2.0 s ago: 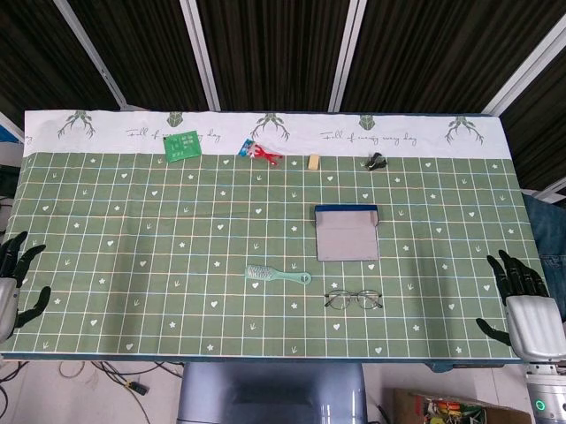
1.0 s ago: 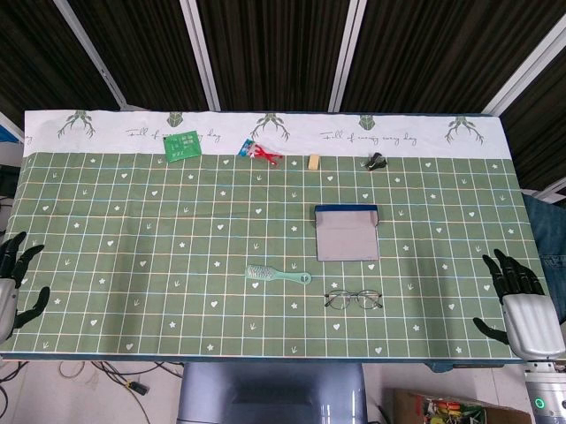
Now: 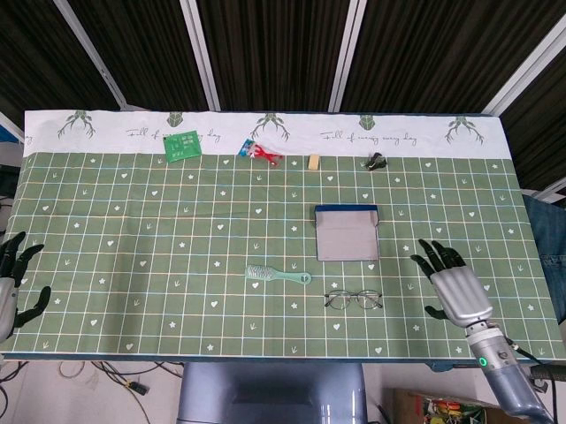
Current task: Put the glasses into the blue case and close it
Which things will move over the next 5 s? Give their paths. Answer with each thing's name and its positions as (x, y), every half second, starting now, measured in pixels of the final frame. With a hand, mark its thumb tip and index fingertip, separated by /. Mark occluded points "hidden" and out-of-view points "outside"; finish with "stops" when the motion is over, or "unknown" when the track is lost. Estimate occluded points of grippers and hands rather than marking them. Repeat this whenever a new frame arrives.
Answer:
wire-frame glasses: (353, 299) (353, 299) (353, 299) (353, 299) (353, 299) (353, 299) (353, 299) (353, 299) (354, 298) (352, 290) (349, 271)
right robot hand: (425, 307)/(411, 257) (377, 308)/(365, 273) (357, 301)/(351, 280) (353, 300)/(351, 284) (350, 301)/(349, 288) (350, 299)/(350, 290) (352, 299)/(353, 293) (352, 299)/(353, 294) (354, 298)/(355, 293) (352, 290)/(353, 286) (349, 271)/(350, 266)

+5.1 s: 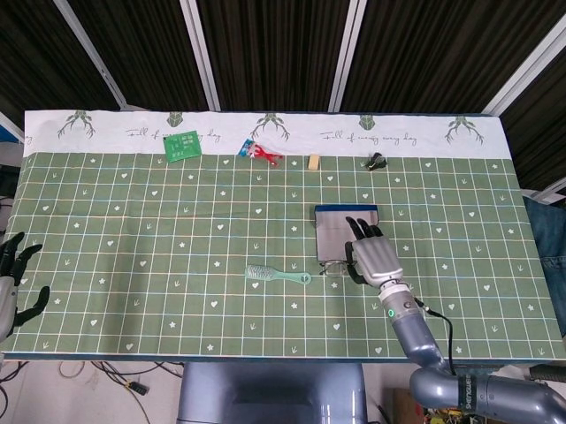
wire-frame glasses: (348, 268) (346, 241) (348, 230) (344, 224) (348, 224) stops
right robot hand: (348, 267)/(349, 262) (347, 242)/(348, 237) (348, 231)/(348, 226) (345, 224)/(346, 220) (349, 223)/(349, 219) (349, 223)/(350, 220) (351, 224)/(349, 214) (356, 235)/(349, 214) (361, 254)/(349, 217) (363, 261)/(351, 221) (360, 255)/(348, 222)

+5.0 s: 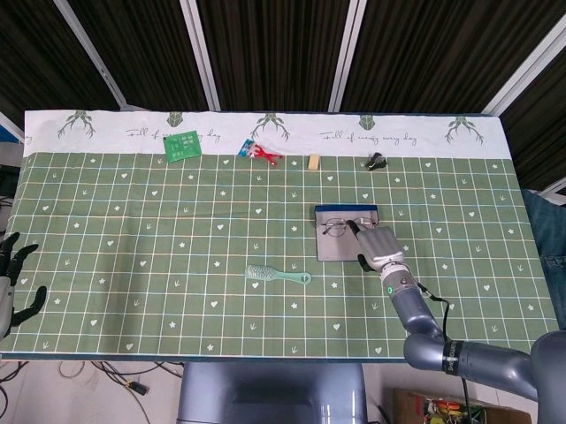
right robot hand: (360, 255)/(348, 222) (361, 257)/(348, 223) (361, 258)/(348, 224) (360, 258)/(348, 225) (361, 254)/(348, 221) (361, 249)/(348, 216) (361, 246)/(349, 213) (359, 246)/(347, 212) (357, 265)/(344, 216) (355, 266)/(343, 216) (351, 264)/(340, 217)

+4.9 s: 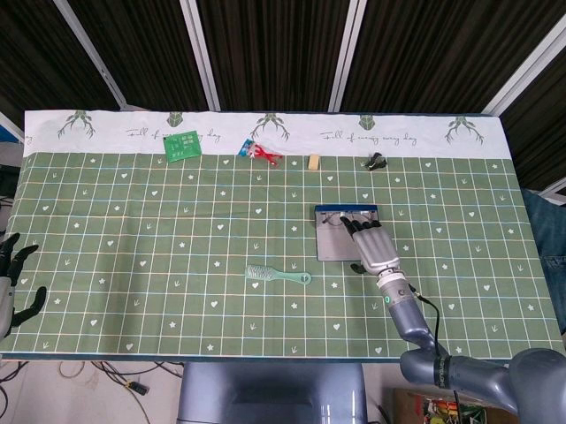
blue glasses case: (347, 232) (347, 232) (347, 232) (347, 232) (347, 232) (346, 220) (345, 212) (345, 210) (345, 210) (345, 211) (344, 218)
right robot hand: (351, 265)/(341, 217) (348, 262)/(338, 217) (348, 261)/(338, 217) (349, 261)/(339, 219) (349, 259)/(340, 222) (348, 246)/(341, 219) (347, 233)/(341, 211) (346, 229)/(341, 212) (347, 229)/(345, 218) (346, 231)/(347, 226) (347, 238)/(347, 234)

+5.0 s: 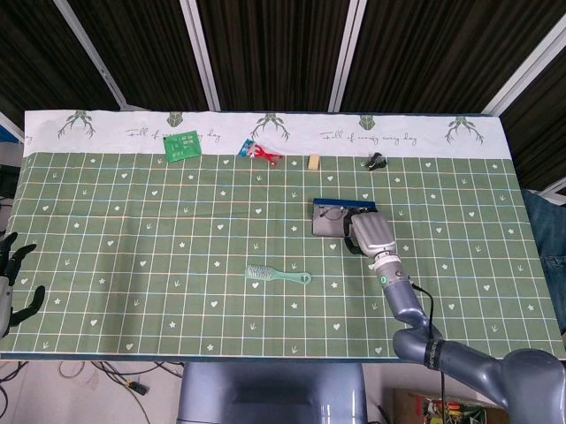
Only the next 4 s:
wire-frame glasses: (345, 213) (345, 233) (343, 235) (342, 236) (341, 236) (341, 234) hidden hidden hidden
blue glasses case: (344, 218) (344, 235) stops
right robot hand: (347, 238)/(347, 234) (351, 250)/(351, 246) (349, 244)/(349, 239) (348, 239)/(346, 232) (347, 234)/(345, 226) (350, 232)/(342, 215) (355, 241)/(343, 194) (393, 262)/(392, 204) (436, 298)/(441, 240)

